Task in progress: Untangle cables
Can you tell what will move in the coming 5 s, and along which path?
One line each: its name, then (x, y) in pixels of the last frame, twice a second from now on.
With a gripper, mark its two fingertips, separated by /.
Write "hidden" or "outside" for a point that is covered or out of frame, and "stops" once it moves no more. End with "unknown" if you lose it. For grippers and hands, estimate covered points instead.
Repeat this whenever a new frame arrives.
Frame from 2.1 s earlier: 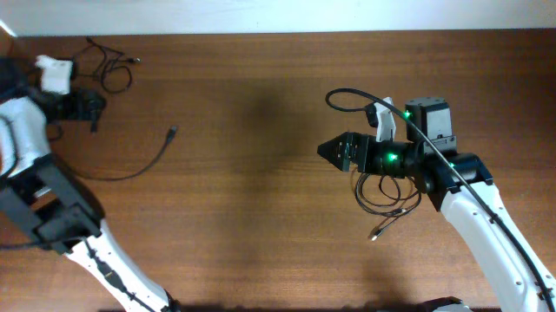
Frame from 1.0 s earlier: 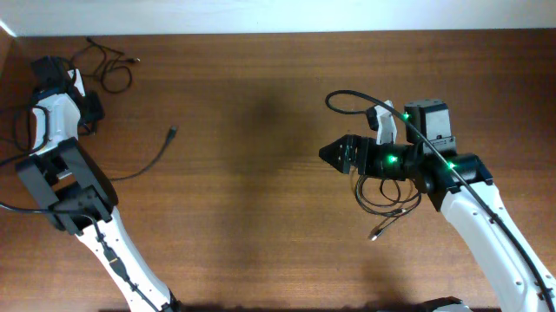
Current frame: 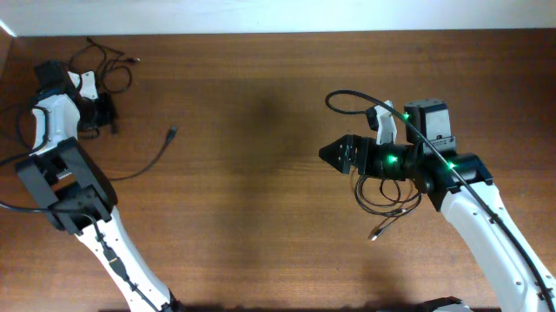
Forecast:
thick black cable: (89, 153) (89, 153) (89, 154) (89, 155) (89, 155) (89, 155) (89, 155) (89, 154) (89, 153) (89, 142) (89, 129)
robot's left gripper: (119, 114)/(119, 114) (128, 123)/(128, 123) (94, 149)/(94, 149) (116, 129)/(116, 129) (113, 141)/(129, 108) (106, 137)/(127, 107) (85, 159)/(112, 127) (105, 202)/(125, 175) (113, 187)/(113, 186) (124, 165)/(124, 165) (111, 128)/(111, 128)

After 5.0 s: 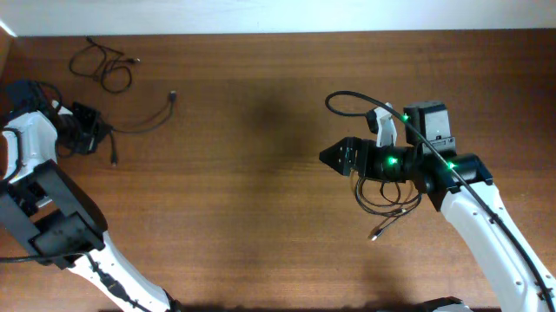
robot's left gripper: (111, 128)/(111, 128) (106, 128)/(106, 128) (100, 119)/(100, 119) (101, 131)/(109, 118) (101, 137)/(116, 119) (153, 109)/(174, 105) (150, 96)/(169, 96) (162, 103)/(178, 104) (173, 109)/(173, 109) (168, 104)/(168, 104) (134, 99)/(134, 99)

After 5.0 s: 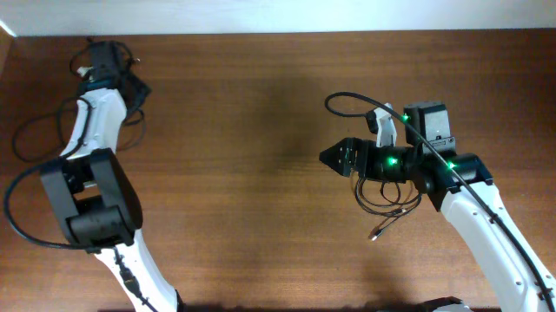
thick black cable: (80, 132) (68, 140) (66, 144) (66, 146) (66, 146) (66, 146) (66, 146) (66, 145) (73, 138) (77, 131) (81, 123)
robot's left gripper: (130, 100)/(130, 100) (88, 117)/(90, 114) (77, 134)/(92, 102) (48, 181)/(59, 151) (74, 186)/(80, 172) (72, 179)/(80, 161) (81, 169)/(87, 157) (87, 167)/(87, 167) (98, 145)/(98, 145) (93, 158)/(93, 158) (105, 137)/(105, 137)

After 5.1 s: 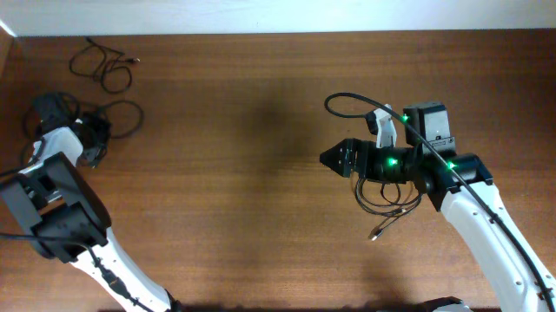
thick black cable: (82, 122) (77, 121) (73, 120) (69, 124) (69, 122) (69, 121) (69, 120) (69, 121) (74, 137) (76, 133) (76, 132)
robot's left gripper: (108, 135)/(108, 135) (114, 128)/(114, 128) (82, 148)/(82, 148) (66, 167)/(77, 139) (101, 121)/(113, 107) (96, 124)/(124, 114) (116, 124)/(116, 124) (114, 124)/(114, 124) (120, 120)/(120, 120) (114, 107)/(115, 105) (104, 118)/(121, 87)

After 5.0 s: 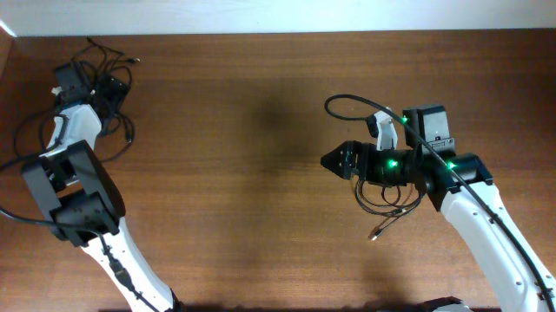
thin black cable with silver plugs: (387, 197) (387, 197) (387, 197) (387, 197) (387, 197) (387, 195) (382, 186) (370, 168) (359, 150) (318, 126) (307, 147)
robot's left gripper: (104, 118)/(121, 87) (115, 95)/(140, 64) (238, 124)/(272, 121) (329, 162)/(353, 174) (356, 176)/(376, 189) (360, 183)/(360, 183) (367, 131)/(367, 131) (371, 117)/(371, 117) (377, 92)/(377, 92) (297, 71)/(297, 71) (283, 92)/(283, 92)
robot's right gripper: (323, 161)/(351, 168) (324, 162)/(352, 169) (409, 175)/(437, 199) (416, 184)/(444, 211) (416, 183)/(445, 209) (416, 183)/(445, 209) (410, 181)/(437, 207) (389, 165)/(412, 183) (358, 155)/(380, 166) (363, 156)/(390, 172) (354, 136)/(371, 143)

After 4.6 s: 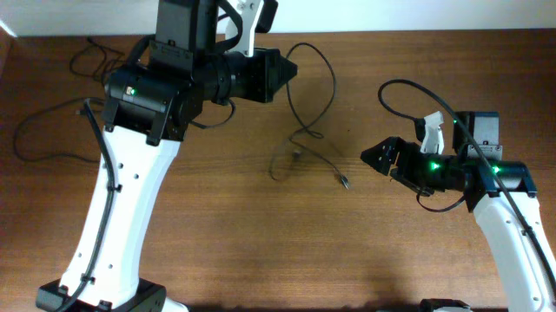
thin black cable with silver plugs: (307, 121) (308, 153) (329, 161) (336, 166) (336, 169) stops
robot's left gripper: (292, 69)/(292, 69) (291, 103)/(291, 103) (324, 118)/(324, 118) (330, 119)/(335, 120) (307, 98)/(341, 118) (307, 103)/(329, 138) (327, 104)/(341, 138) (338, 116)/(344, 132) (328, 114)/(330, 118) (325, 110)/(332, 127) (336, 119)/(341, 133)
robot's right gripper: (363, 156)/(390, 172) (353, 136)/(369, 142) (354, 139)/(363, 143) (354, 143)/(354, 143) (352, 139)/(352, 139) stops

